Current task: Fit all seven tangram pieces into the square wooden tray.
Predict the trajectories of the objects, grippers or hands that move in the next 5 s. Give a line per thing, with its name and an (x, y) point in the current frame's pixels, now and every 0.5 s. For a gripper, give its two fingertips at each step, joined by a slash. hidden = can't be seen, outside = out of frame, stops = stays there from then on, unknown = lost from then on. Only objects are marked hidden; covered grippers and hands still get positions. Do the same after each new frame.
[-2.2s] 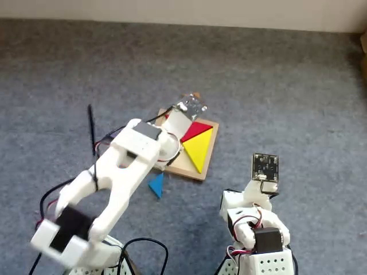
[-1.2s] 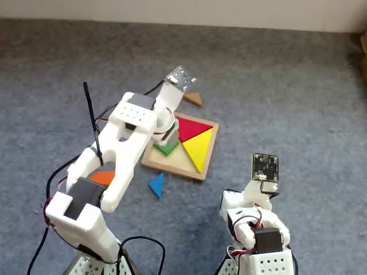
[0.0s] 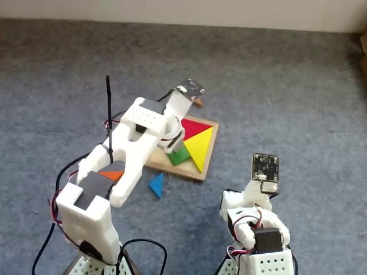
left gripper: (163, 142)/(177, 153) (162, 142)/(176, 153) (157, 155)/(173, 169) (150, 178)/(169, 195) (150, 182)/(165, 197) (148, 182)/(158, 193) (147, 186)/(163, 196) (147, 191)/(171, 199) (147, 189)/(167, 196) (146, 190)/(159, 197) (144, 189)/(156, 196)

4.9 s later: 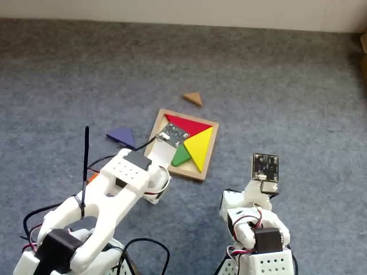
small blue triangle: hidden hidden (174, 155) (184, 163) (187, 166) stops
orange parallelogram: (106, 179) (106, 179) hidden hidden hidden hidden (106, 179) (106, 179) (106, 178) (110, 172) (120, 162)
left gripper: (144, 192)/(156, 199) (146, 178)/(156, 187) (165, 155)/(169, 167) (181, 158)/(181, 172) (160, 161)/(166, 177) (130, 162)/(145, 180) (101, 163)/(123, 183) (93, 171)/(114, 191) (93, 177)/(110, 196) (100, 169)/(115, 186) (110, 159)/(123, 173)

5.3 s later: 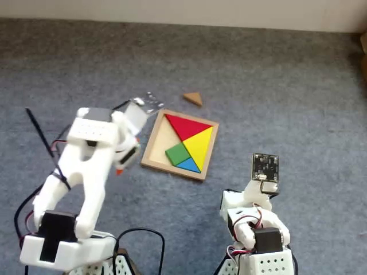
orange parallelogram: (126, 156) (153, 140) (167, 132) (170, 135) (165, 133) stops
left gripper: (117, 153)/(128, 165) (147, 138)/(160, 149) (161, 132)/(176, 139) (164, 134)/(181, 142) (158, 130)/(174, 136) (150, 123)/(167, 128) (129, 117)/(146, 124) (120, 121)/(137, 134) (112, 125)/(128, 145) (114, 125)/(130, 146) (116, 126)/(132, 148)

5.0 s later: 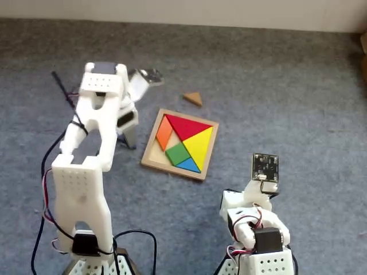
purple triangle: (123, 137) (123, 137) (124, 137) (129, 132) (135, 126) (135, 127) (135, 127) (135, 127) hidden hidden (155, 147)
left gripper: (116, 126)/(132, 148) (114, 124)/(129, 144) (114, 125)/(126, 144) (114, 126)/(123, 141) (113, 123)/(120, 135) (115, 115)/(130, 132) (120, 114)/(136, 129) (128, 120)/(140, 140) (135, 123)/(142, 132) (138, 117)/(143, 125) (147, 133)/(155, 135)

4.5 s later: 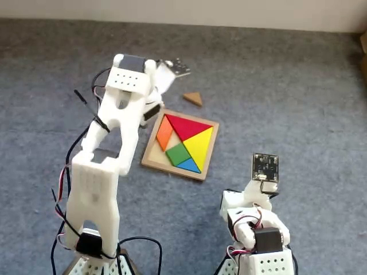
purple triangle: hidden (155, 147) (159, 146) (163, 146) (164, 147) (162, 148) (159, 149) (153, 149) (151, 148) (159, 153) (161, 155)
left gripper: (138, 117)/(143, 125) (147, 133)/(155, 135) (155, 140)/(164, 139) (158, 141)/(167, 140) (159, 143)/(168, 141) (155, 143)/(170, 141) (149, 148)/(167, 147) (140, 150)/(159, 147) (121, 146)/(138, 142) (133, 154)/(151, 152) (138, 153)/(149, 153)

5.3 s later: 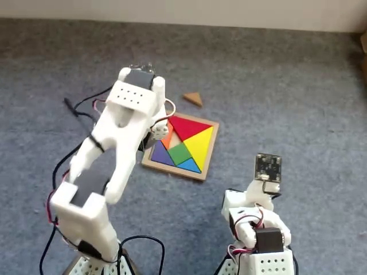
left gripper: (138, 150)/(144, 152) (116, 166)/(123, 166) (94, 181)/(102, 180) (81, 190)/(89, 188) (81, 192)/(90, 191) (81, 196)/(90, 194) stops
right gripper: (229, 190)/(279, 194) (235, 174)/(272, 175) (241, 158)/(266, 155) (232, 136)/(251, 131) (208, 114)/(228, 109) (192, 103)/(210, 98) (183, 104)/(201, 98) (184, 102)/(201, 97) (186, 101)/(201, 97) (187, 97)/(201, 93) (189, 93)/(202, 90)

